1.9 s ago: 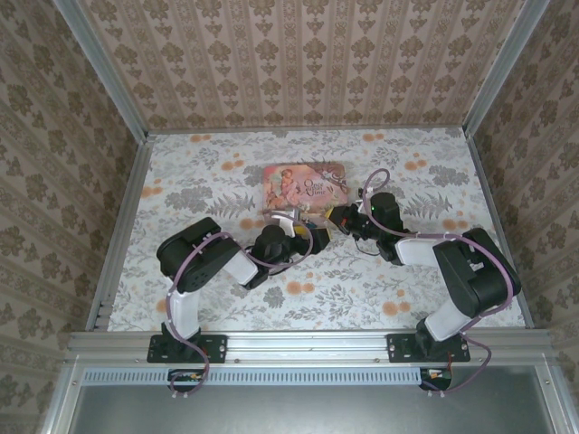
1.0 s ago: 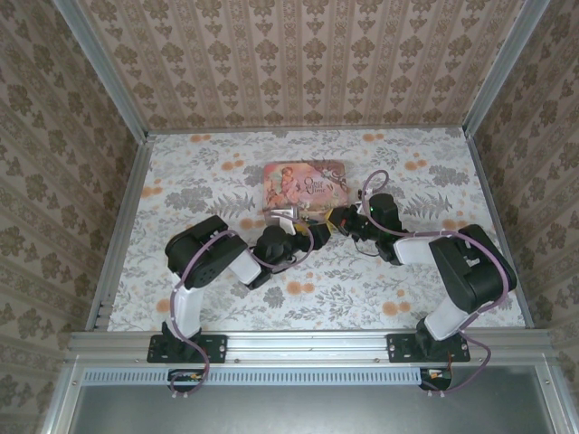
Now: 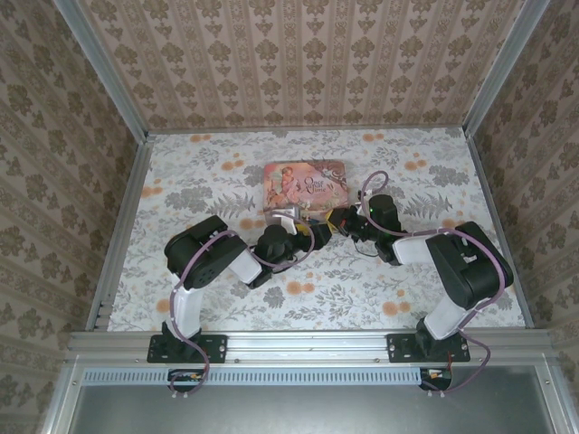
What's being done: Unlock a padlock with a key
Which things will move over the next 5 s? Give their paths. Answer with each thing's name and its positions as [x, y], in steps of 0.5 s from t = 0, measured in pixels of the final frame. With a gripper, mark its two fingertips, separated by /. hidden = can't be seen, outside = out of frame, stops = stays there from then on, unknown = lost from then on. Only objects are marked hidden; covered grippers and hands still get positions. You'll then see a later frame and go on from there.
robot's left gripper: [313, 222]/[332, 222] [313, 220]/[331, 219] [300, 223]/[318, 221] [301, 224]/[320, 223] [304, 224]/[326, 226] [306, 221]/[330, 227] [311, 217]/[335, 222] [315, 214]/[336, 216] [316, 214]/[334, 214] stops
robot's right gripper: [325, 213]/[325, 213] [325, 213]/[325, 214] [329, 208]/[330, 208] [333, 193]/[334, 193] stops

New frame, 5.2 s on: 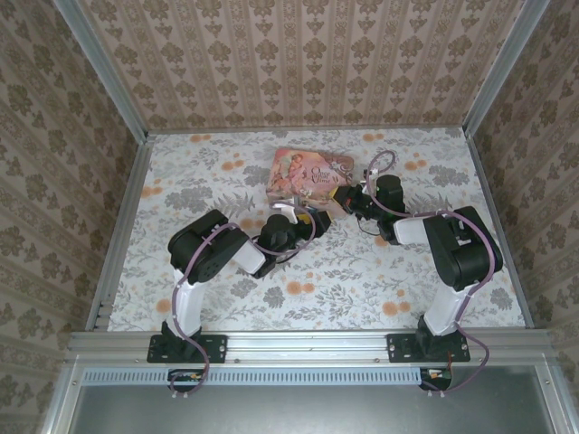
pink storybook box: [310, 183] [310, 183] [310, 183] [310, 183] [310, 183] [310, 183] [310, 183] [310, 186] [308, 194] [309, 201] [317, 207]
small blue padlock: [309, 210] [308, 210] [308, 210] [307, 210] [306, 210] [306, 210] [306, 210] [306, 213] [305, 222] [306, 231] [311, 236]
robot's left gripper: [313, 212]/[330, 209] [312, 209]/[329, 205] [312, 211]/[326, 207] [309, 210]/[319, 207] [310, 209]/[317, 207] [310, 210]/[314, 209] [311, 209]/[312, 209] [305, 213]/[306, 212] [303, 224]/[304, 223] [313, 233]/[313, 233] [317, 239]/[318, 239]
robot's right gripper: [330, 190]/[330, 191] [330, 190]/[330, 191] [329, 190]/[330, 191] [329, 190]/[329, 191] [329, 190]/[329, 190] [329, 190]/[329, 190] [329, 190]/[329, 190] [331, 196]/[332, 196] [339, 223]/[339, 223] [337, 247]/[337, 247] [336, 245]/[337, 245]

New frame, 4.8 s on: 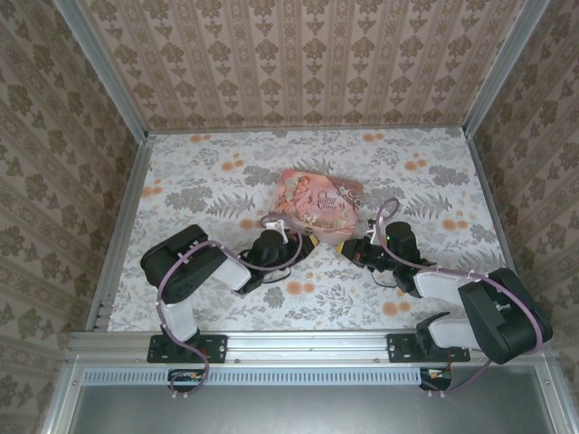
robot's right gripper: [336, 245]/[336, 245] [336, 253]/[336, 253] [335, 234]/[335, 235] [335, 235]/[335, 236] [337, 249]/[337, 250] [333, 252]/[334, 253] [327, 251]/[328, 252] [325, 250]/[325, 250] stops

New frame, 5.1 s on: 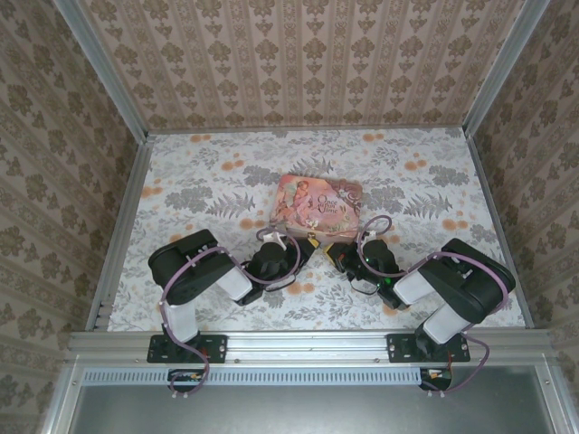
robot's left gripper: [318, 241]/[318, 241] [318, 242]/[318, 241] [319, 242]/[319, 242] [318, 240]/[318, 240] [319, 239]/[319, 239] [320, 237]/[320, 236] [319, 235]/[319, 234] [324, 230]/[324, 229] [324, 234]/[324, 233] stops
robot's right gripper: [324, 246]/[324, 247] [324, 246]/[325, 246] [325, 245]/[325, 246] [324, 243]/[324, 243] [324, 242]/[324, 242] [326, 237]/[326, 238] [324, 237]/[324, 237] [330, 231]/[330, 231] [331, 234]/[331, 234] stops

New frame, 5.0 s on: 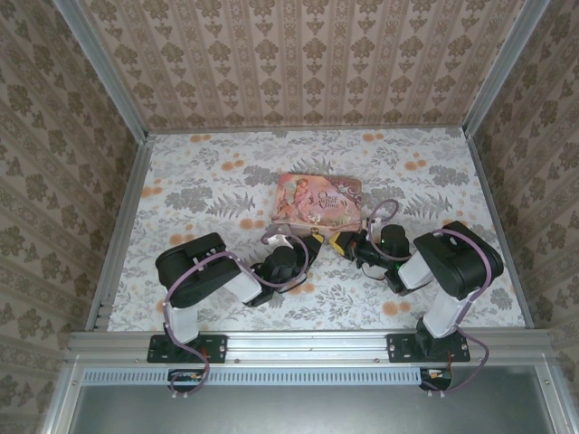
pink storybook box: [318, 206] [316, 206] [314, 205] [315, 205] [315, 206] [314, 206] [312, 207] [306, 205] stops
robot's left gripper: [323, 237]/[324, 237] [323, 237]/[323, 237] [323, 235]/[324, 235] [323, 233]/[323, 233] [323, 235]/[323, 235] [324, 236]/[324, 236] [322, 239]/[322, 239] [316, 235]/[316, 235] [314, 237]/[314, 236] stops
robot's right gripper: [329, 236]/[329, 236] [329, 236]/[329, 236] [329, 230]/[330, 231] [328, 228]/[329, 228] [329, 231]/[329, 232] [326, 234]/[326, 235] [322, 235]/[323, 236] [317, 231]/[317, 232] [310, 226]/[314, 239] [319, 244]/[327, 256] [323, 246]/[336, 252]

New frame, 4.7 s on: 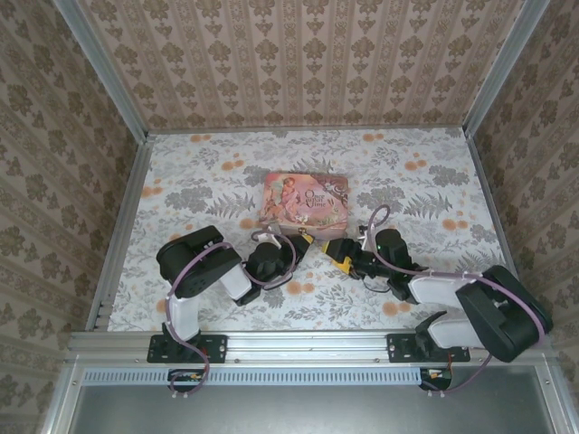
robot's right gripper: [321, 247]/[332, 257] [322, 243]/[338, 245] [319, 253]/[337, 247] [316, 261]/[331, 250] [314, 250]/[327, 240] [313, 247]/[324, 238] [314, 240]/[316, 238] [314, 243]/[316, 242] [313, 241]/[324, 234] [320, 248]/[331, 241] [319, 253]/[328, 245]

